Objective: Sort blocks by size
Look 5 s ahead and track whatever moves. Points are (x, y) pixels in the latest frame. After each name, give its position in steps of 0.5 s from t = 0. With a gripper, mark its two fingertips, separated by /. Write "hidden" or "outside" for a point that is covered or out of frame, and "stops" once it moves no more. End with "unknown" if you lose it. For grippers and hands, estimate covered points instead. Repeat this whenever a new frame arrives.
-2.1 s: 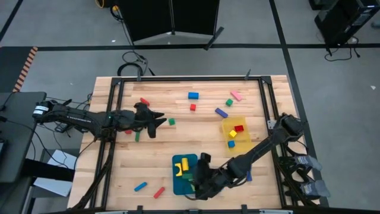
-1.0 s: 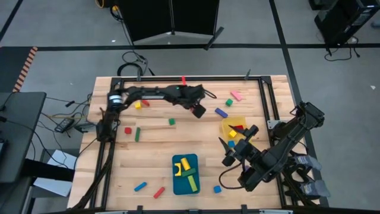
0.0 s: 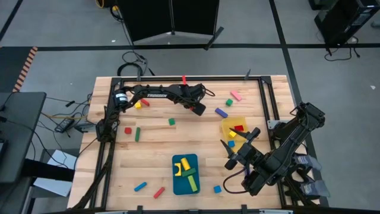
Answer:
red cube: (193, 108) hidden (224, 122) (229, 130) (230, 138) (230, 138) hidden hidden (230, 138) stops
robot's left gripper: (190, 103)/(196, 108) (191, 106)/(196, 109) (216, 114)/(219, 118) (230, 129)/(232, 133) (231, 122)/(235, 132) (206, 112)/(207, 114) (183, 111)/(183, 112) (182, 114)/(183, 115) stops
robot's right gripper: (221, 140)/(230, 129) (221, 140)/(230, 129) (222, 139)/(230, 129) (225, 139)/(233, 129) (225, 144)/(232, 133) (223, 148)/(229, 138) (211, 136)/(212, 136) (201, 144)/(202, 143) (195, 146)/(195, 145) stops

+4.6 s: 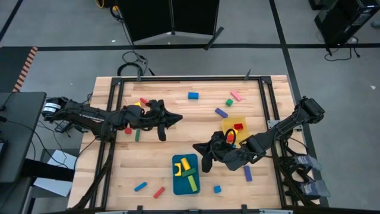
blue rectangular block: (193, 96) (193, 96) (193, 96) (193, 96) (193, 96) (193, 96) (193, 96) (193, 96) (191, 94) (198, 99) (209, 118)
robot's left gripper: (182, 116)/(183, 117) (181, 114)/(181, 115) (170, 111)/(174, 114) (164, 113)/(168, 116) (161, 116)/(164, 120) (162, 117)/(165, 121) (163, 118)/(165, 121) (163, 118)/(165, 122) (163, 118)/(165, 122) (163, 118)/(165, 122) (162, 112)/(165, 115)
robot's right gripper: (193, 146)/(193, 145) (192, 143)/(193, 142) (189, 136)/(190, 136) (195, 131)/(196, 130) (198, 116)/(199, 115) (195, 105)/(199, 99) (192, 102)/(194, 91) (193, 102)/(195, 93) (193, 99)/(194, 95) (194, 100)/(194, 94) (215, 122)/(217, 117)

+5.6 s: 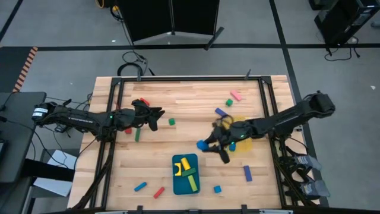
blue rectangular block: (202, 146) (190, 168) (188, 174) (189, 175) stops
long green block: (138, 134) (138, 134) (138, 134) (138, 134) (138, 134) (138, 134) (138, 134) (148, 139) (179, 153) (184, 159) (187, 165)
robot's left gripper: (162, 108)/(165, 111) (162, 108)/(165, 111) (161, 110)/(164, 112) (158, 117)/(162, 120) (144, 123)/(149, 126) (135, 128)/(141, 130) (137, 131)/(142, 133) (150, 133)/(152, 135) (183, 153)/(183, 156) (190, 155)/(186, 167) (175, 124)/(177, 137)
robot's right gripper: (202, 151)/(201, 146) (195, 172)/(190, 163) (196, 157)/(191, 145) (217, 126)/(217, 117) (215, 130)/(215, 122) stops

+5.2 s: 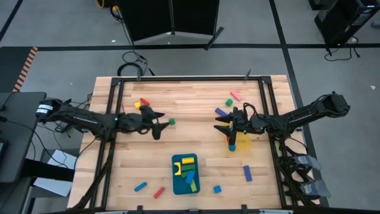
long purple block: (221, 113) (221, 113) (221, 113) (221, 113) (221, 113) hidden (188, 158) (184, 169) (181, 182) stops
robot's left gripper: (165, 114)/(171, 123) (161, 109)/(167, 115) (160, 107)/(167, 114) (161, 107)/(167, 114) (161, 107)/(167, 114) (161, 107)/(167, 114) (161, 106)/(168, 113) (161, 107)/(167, 114) (144, 114)/(153, 119) (128, 120)/(138, 126) (125, 125)/(134, 133)
robot's right gripper: (214, 125)/(215, 118) (212, 117)/(215, 111) (212, 114)/(216, 108) (214, 116)/(219, 108) (217, 115)/(220, 109) (212, 113)/(214, 110) (190, 142)/(190, 138) (183, 172)/(181, 165) (184, 162)/(181, 148) (189, 154)/(188, 142) (191, 156)/(189, 144)

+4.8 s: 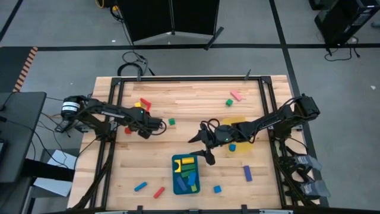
red cube: (128, 131) hidden hidden hidden hidden hidden hidden hidden hidden hidden (183, 123)
robot's left gripper: (128, 124)/(139, 130) (126, 124)/(131, 136) (123, 126)/(126, 138) (125, 130)/(127, 136) (140, 130)/(140, 130) (154, 125)/(154, 125) (147, 117)/(148, 126) (141, 119)/(142, 129) (141, 122)/(143, 130) (143, 124)/(144, 128) (187, 122)/(188, 127)
robot's right gripper: (190, 154)/(189, 143) (191, 156)/(189, 145) (191, 157)/(189, 146) (190, 157)/(188, 146) (193, 154)/(191, 144) (202, 148)/(200, 137) (203, 149)/(201, 138) (204, 151)/(201, 140) (203, 150)/(201, 139) (203, 149)/(201, 139) (213, 134)/(212, 123)

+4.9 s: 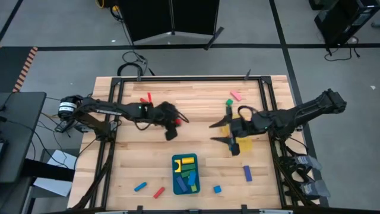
red cube: (178, 122) (207, 127) (231, 127) hidden (228, 131) stops
robot's left gripper: (177, 120)/(178, 125) (208, 126)/(209, 131) (232, 127)/(234, 132) (234, 126)/(237, 132) (229, 117)/(232, 124) (190, 105)/(192, 111) (173, 111)/(176, 116) (174, 114)/(176, 120) stops
robot's right gripper: (210, 138)/(209, 128) (221, 126)/(222, 115) (222, 127)/(222, 116) (222, 128)/(222, 118) (222, 131)/(222, 121) (217, 133)/(217, 124) (209, 118)/(213, 112) (220, 106)/(226, 100) (226, 107)/(232, 99) (227, 108)/(230, 104) (222, 111)/(224, 107)

